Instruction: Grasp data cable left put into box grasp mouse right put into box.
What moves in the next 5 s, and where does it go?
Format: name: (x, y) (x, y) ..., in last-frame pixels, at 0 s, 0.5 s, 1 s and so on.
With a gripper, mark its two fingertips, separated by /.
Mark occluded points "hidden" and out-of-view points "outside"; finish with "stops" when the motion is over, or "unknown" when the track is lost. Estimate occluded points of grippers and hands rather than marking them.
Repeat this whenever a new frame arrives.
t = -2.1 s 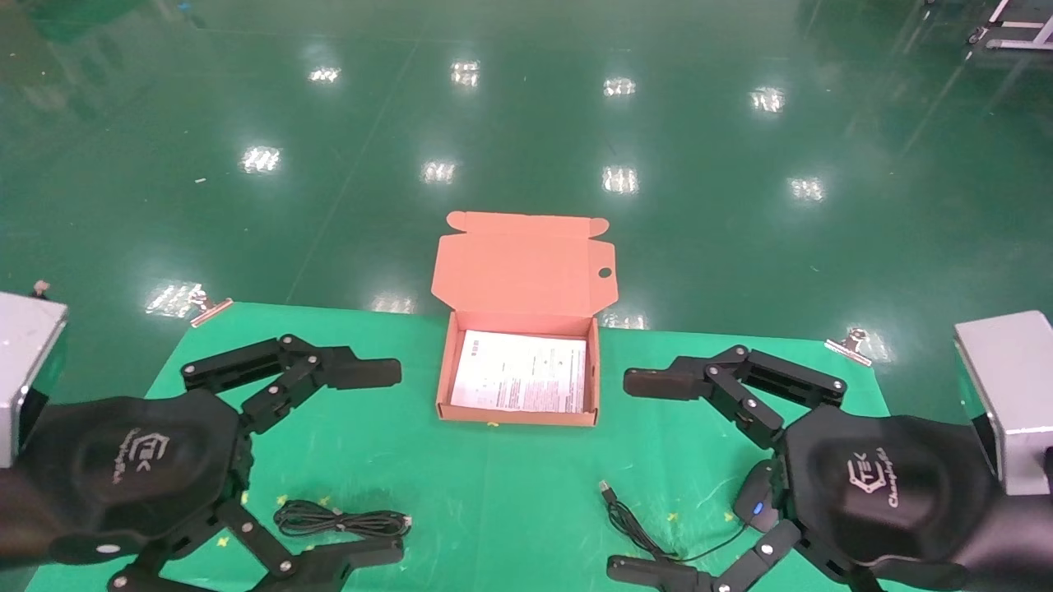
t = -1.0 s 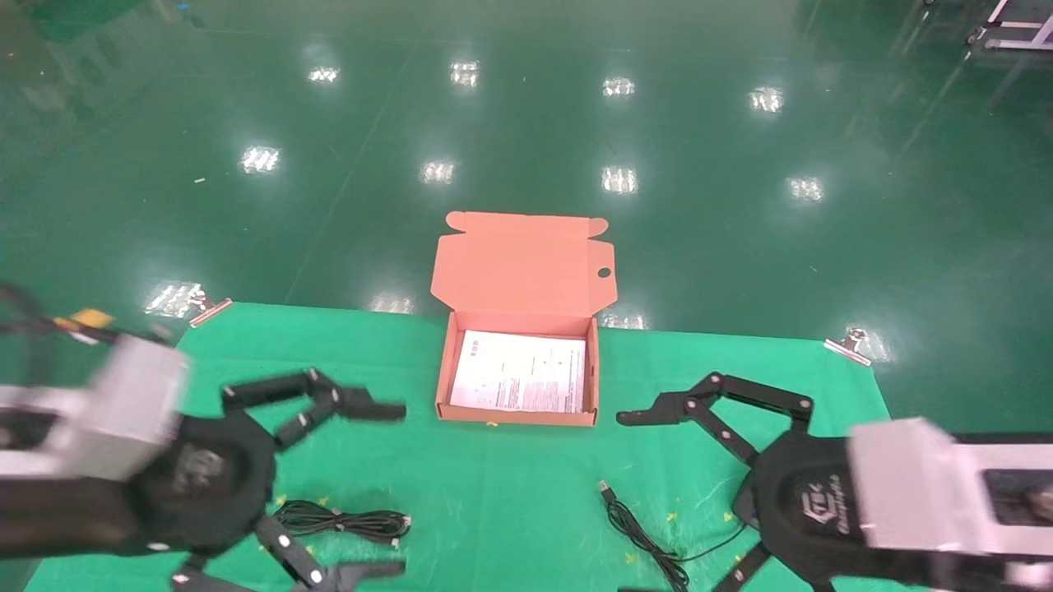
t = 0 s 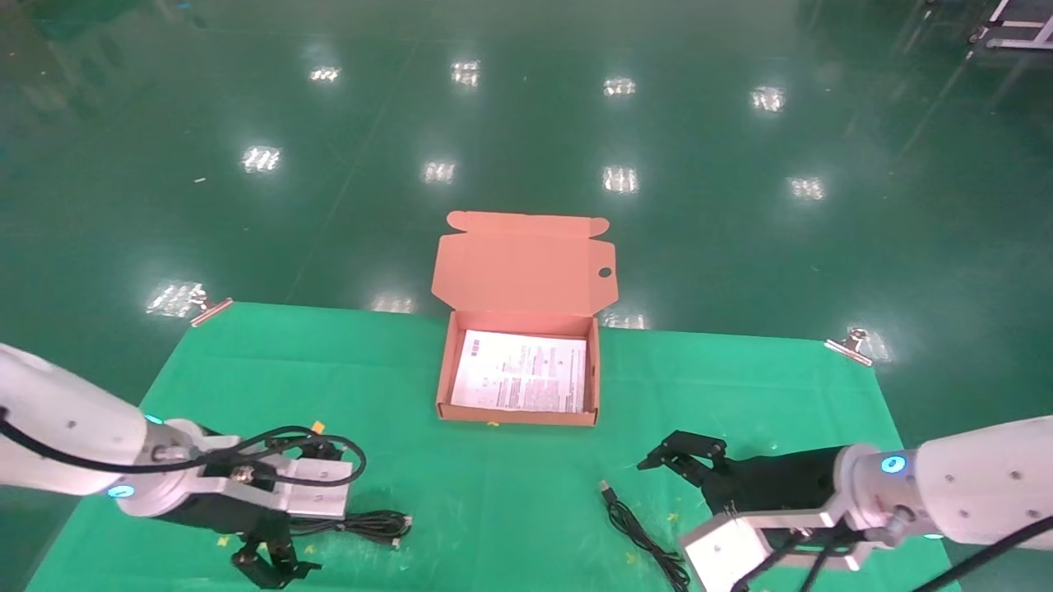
coiled black data cable: (342, 521) (342, 521) (342, 521) (342, 521) (343, 524) (344, 526) (335, 520) (335, 422) (364, 245) (387, 156) (323, 206)
black wired mouse: (763, 495) (763, 495) (763, 495) (763, 495) (763, 495) (763, 495) (765, 493) (711, 395) (600, 240) (536, 213) (513, 268)
robot's left gripper: (312, 573)/(334, 496) (332, 572)/(343, 501) (337, 572)/(337, 507) (335, 566)/(331, 505) (337, 563)/(334, 508) (341, 553)/(339, 521) (340, 542)/(339, 529) (325, 434)/(325, 426) (371, 241)/(369, 232) (373, 171)/(371, 162) (312, 216)/(309, 208)
robot's right gripper: (685, 554)/(649, 485) (685, 575)/(660, 504) (668, 583)/(657, 513) outside/(647, 524) (652, 586)/(647, 527) (649, 573)/(645, 540) (651, 551)/(650, 541) (686, 346)/(687, 341) (571, 124)/(573, 119) (504, 68)/(506, 62) (494, 153)/(496, 147)

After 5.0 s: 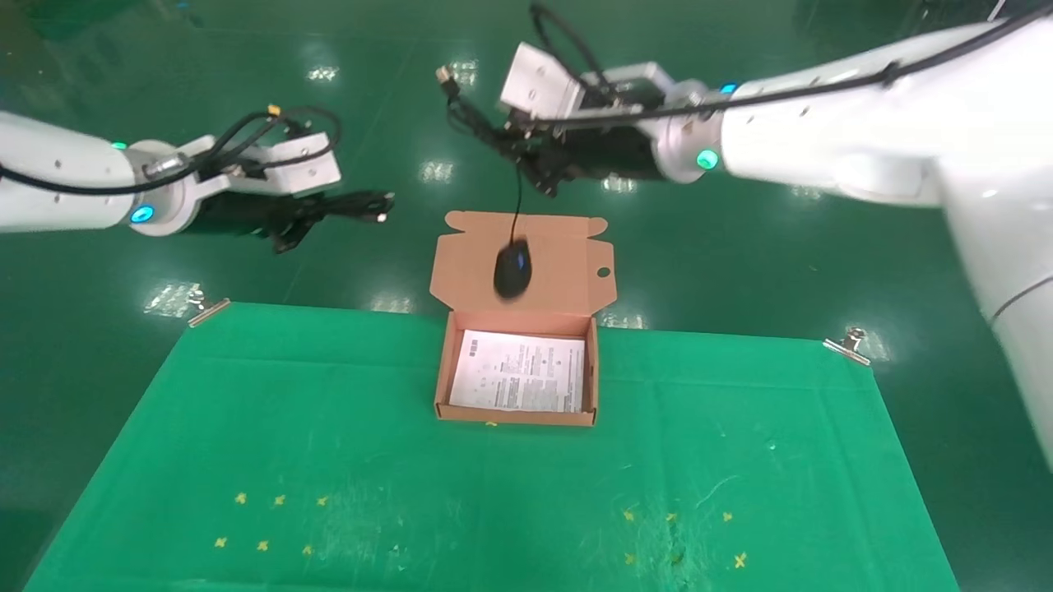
coiled black data cable: (323, 206) (296, 222) (291, 224) (291, 224) (311, 240) (360, 280) (461, 313) (523, 326) (534, 342) (525, 367) (523, 367)
black wired mouse: (513, 268) (496, 319) (494, 375) (505, 389) stops
robot's left gripper: (312, 216)/(309, 208) (280, 236)/(277, 228) (279, 237)/(276, 229) (279, 237)/(276, 229) (290, 244)/(287, 237) (365, 292)/(364, 284) (460, 317)/(458, 310) (519, 332)/(518, 324) (529, 338)/(528, 329) (503, 269)/(498, 244) (480, 225)/(463, 176)
robot's right gripper: (494, 153)/(496, 147) (467, 244)/(469, 239) (492, 295)/(494, 291) (508, 327)/(510, 323) (509, 335)/(512, 330) (542, 319)/(552, 303) (619, 303)/(643, 266) (643, 308)/(676, 258) (643, 309)/(678, 257) (653, 276)/(688, 221) (667, 266)/(698, 205)

